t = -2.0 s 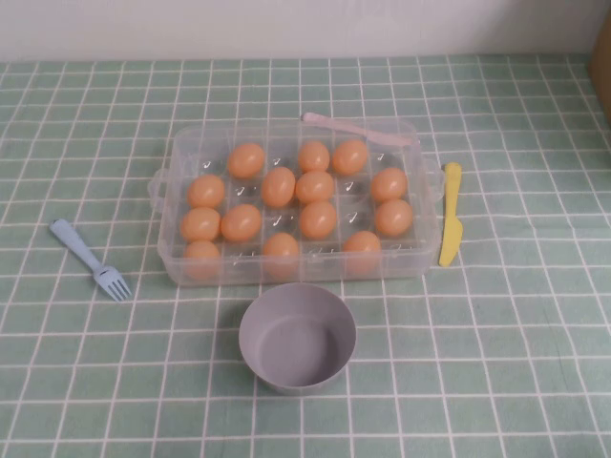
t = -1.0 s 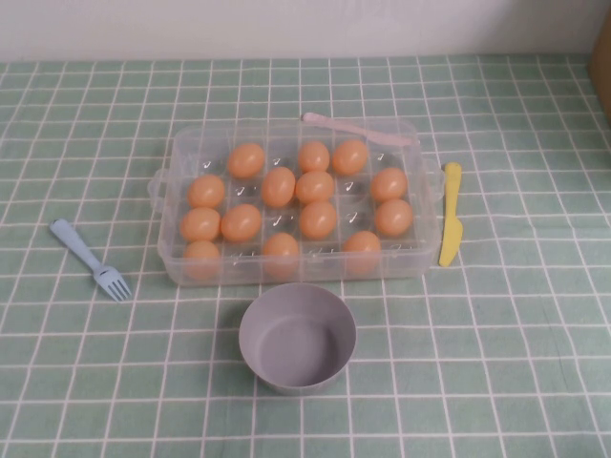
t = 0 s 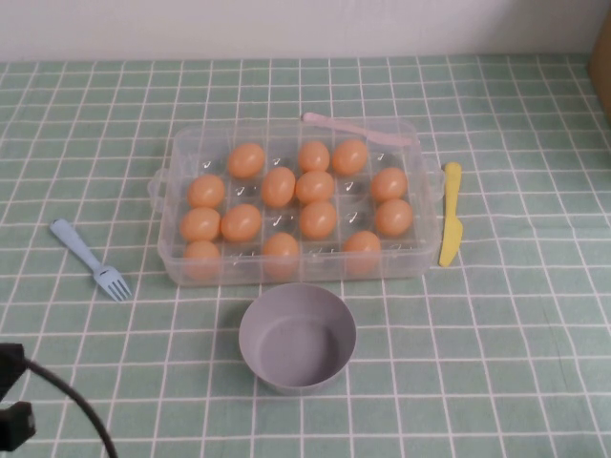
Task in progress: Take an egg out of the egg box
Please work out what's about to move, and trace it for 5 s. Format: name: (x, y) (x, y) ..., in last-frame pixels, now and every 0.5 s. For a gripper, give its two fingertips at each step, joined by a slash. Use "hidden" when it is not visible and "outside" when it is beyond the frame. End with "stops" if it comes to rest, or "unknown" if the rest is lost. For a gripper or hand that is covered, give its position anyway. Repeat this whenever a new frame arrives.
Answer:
brown egg: (241, 222) (241, 222) (241, 222) (241, 222) (241, 222) (241, 222) (241, 223) (241, 223) (241, 223) (236, 206) (231, 184)
robot's left gripper: (12, 359)/(12, 359) (99, 335)/(99, 335) (200, 238)/(200, 238) (246, 182)/(254, 185) (225, 185)/(256, 208) (222, 190)/(247, 217) (222, 196)/(246, 224) (233, 208)/(256, 235) (236, 215)/(257, 238) (240, 200)/(257, 219) (201, 115)/(228, 136)

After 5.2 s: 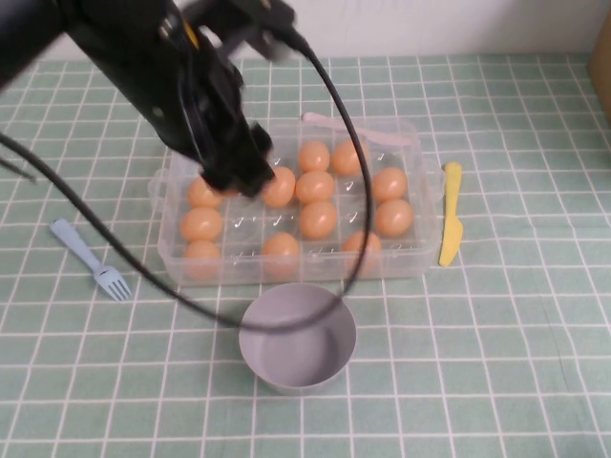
brown egg: (229, 176) (272, 324) (285, 339) (289, 344) (281, 335) (275, 329) (274, 331) stops
robot's left gripper: (228, 161)/(254, 187) (273, 310)/(294, 338) (286, 327)/(305, 354) (290, 334)/(309, 359) (282, 315)/(305, 350) (261, 235)/(266, 240) (203, 271)/(203, 271) (181, 302)/(181, 302) (54, 298)/(55, 298) outside outside

